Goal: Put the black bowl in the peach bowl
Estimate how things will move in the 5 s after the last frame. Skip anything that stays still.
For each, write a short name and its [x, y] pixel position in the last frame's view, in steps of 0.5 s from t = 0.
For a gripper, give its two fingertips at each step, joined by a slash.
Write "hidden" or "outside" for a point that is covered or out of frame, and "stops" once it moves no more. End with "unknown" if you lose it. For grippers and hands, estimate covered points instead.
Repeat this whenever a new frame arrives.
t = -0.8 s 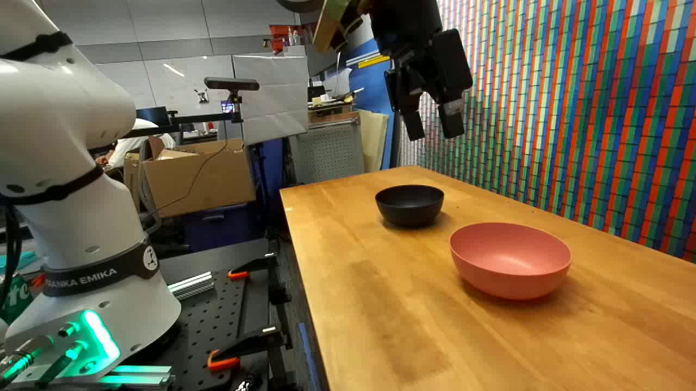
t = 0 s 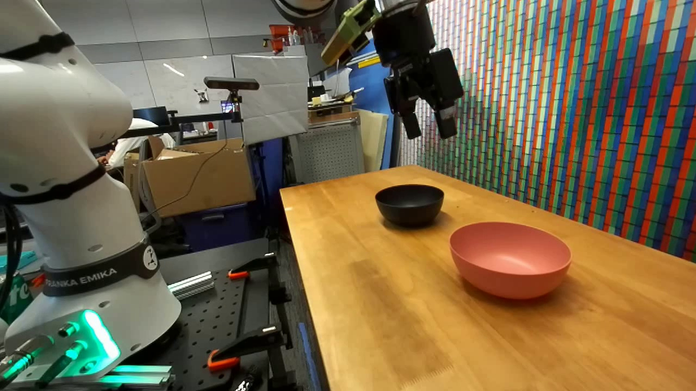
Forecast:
black bowl: [410, 204] [410, 205] [410, 205] [410, 205] [413, 201] [416, 194] [430, 190] [471, 193] [521, 203] [518, 222] [515, 240]
gripper: [448, 137]/[416, 139] [416, 153]/[392, 151] [428, 184]/[402, 186] [435, 225]/[415, 219] [437, 224]/[431, 220] [434, 208]/[433, 208] [446, 209]/[445, 209] [513, 203]/[513, 203] [574, 224]/[573, 224] [576, 257]/[575, 257] [546, 262]/[540, 261]

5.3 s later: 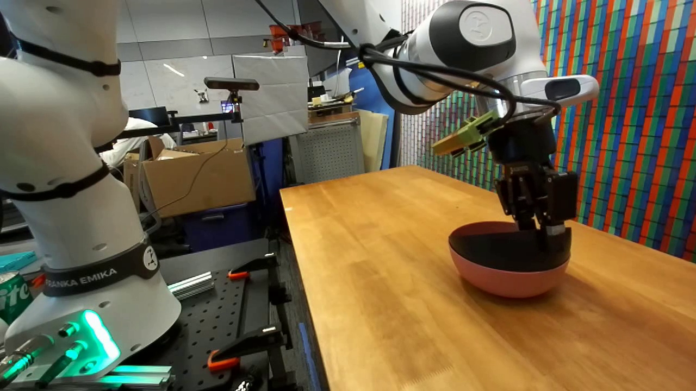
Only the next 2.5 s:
gripper: [556, 253]/[532, 246] [575, 210]/[533, 203] [573, 149]/[529, 151] [539, 131]/[499, 135] [538, 127]/[496, 131] [536, 128]/[494, 131]

